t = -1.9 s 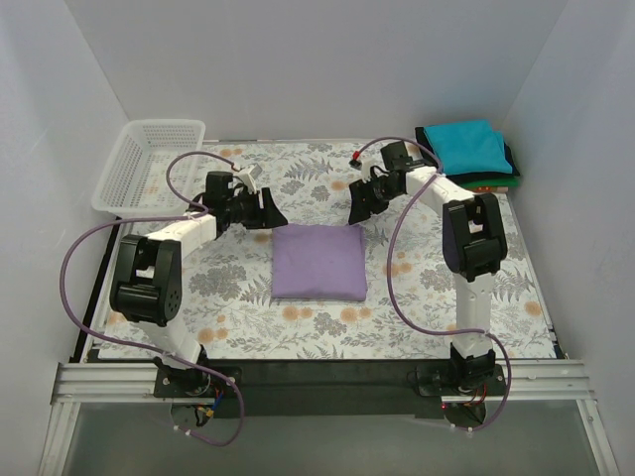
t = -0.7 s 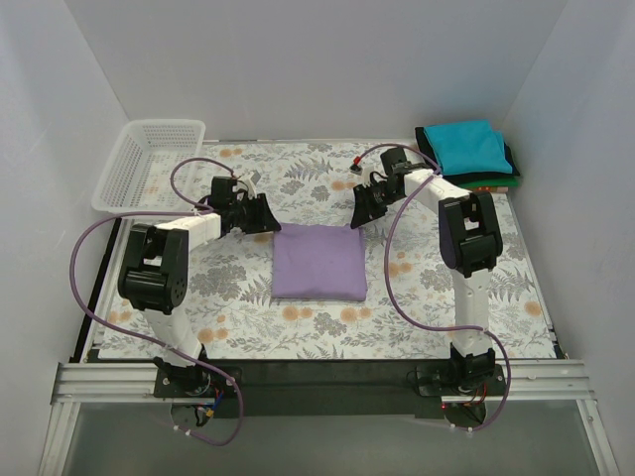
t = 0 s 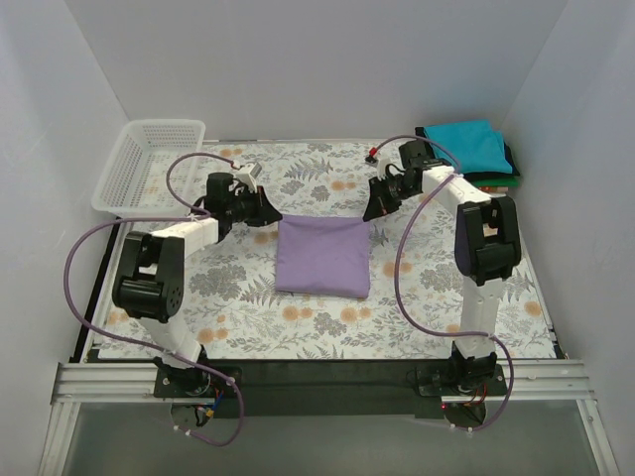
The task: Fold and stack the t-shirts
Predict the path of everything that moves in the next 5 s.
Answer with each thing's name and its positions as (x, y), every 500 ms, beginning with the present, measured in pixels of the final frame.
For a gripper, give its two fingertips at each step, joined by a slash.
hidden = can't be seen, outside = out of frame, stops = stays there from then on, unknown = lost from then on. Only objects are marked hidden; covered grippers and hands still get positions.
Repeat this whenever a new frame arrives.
robot's left gripper: (287, 214)/(287, 214) (287, 219)/(287, 219) (276, 200)/(285, 180) (315, 235)/(317, 207) (304, 226)/(305, 196) (320, 266)/(320, 234) (305, 264)/(304, 232) (315, 276)/(318, 244) (315, 232)/(322, 218) (360, 288)/(366, 294) (367, 285)/(372, 291)
robot's right gripper: (365, 218)/(365, 218) (367, 224)/(367, 224) (354, 200)/(371, 194) (329, 223)/(339, 230) (339, 215)/(348, 223) (325, 250)/(334, 266) (336, 244)/(342, 259) (335, 261)/(342, 276) (359, 236)/(363, 245) (382, 236)/(397, 247) (384, 245)/(401, 261)

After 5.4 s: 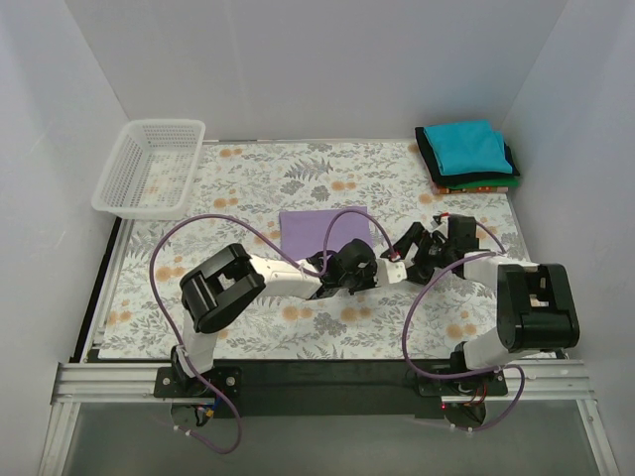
folded purple t-shirt: (326, 245) (327, 245) (329, 244) (329, 243) (329, 240) (341, 224) (382, 188) (409, 160) (419, 141) (430, 122) (444, 115)
robot's left gripper: (374, 286)/(374, 286) (381, 271)/(381, 271) (379, 260)/(379, 260) (379, 256)/(379, 256) (379, 255)/(379, 255) (328, 213)/(339, 212) (307, 217)/(318, 215) (305, 225)/(316, 222) stops
robot's right gripper: (382, 254)/(398, 273) (365, 249)/(378, 269) (356, 239)/(367, 256) (353, 232)/(361, 245) (355, 234)/(356, 236) (364, 207)/(364, 207) (407, 161)/(407, 161) (430, 135)/(430, 135) (436, 117)/(436, 116) (442, 100)/(443, 99) (466, 93)/(467, 93)

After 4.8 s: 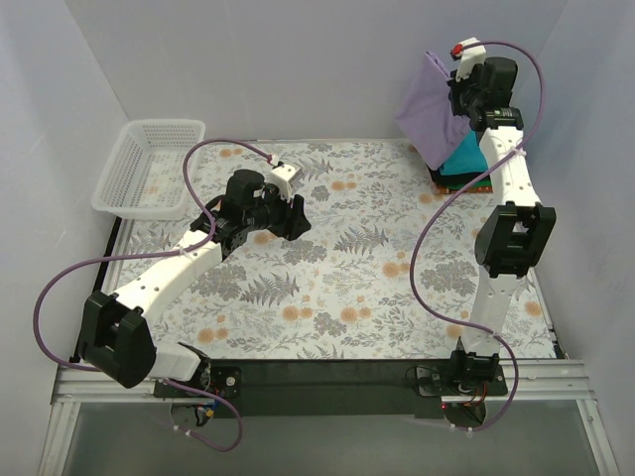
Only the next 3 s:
folded purple t-shirt: (436, 112) (455, 119) (471, 126) (472, 134) (474, 141) stops
robot's left gripper: (307, 225)/(317, 222) (306, 227)/(317, 224) (302, 228)/(323, 222) (298, 229)/(320, 221) (284, 222)/(302, 209) (268, 222)/(286, 201) (247, 265)/(268, 243)
robot's right gripper: (453, 92)/(453, 92) (477, 95)/(477, 95) (496, 108)/(496, 108) (492, 119)/(513, 110) (494, 106)/(528, 97) (465, 142)/(493, 140) (425, 234)/(451, 222)

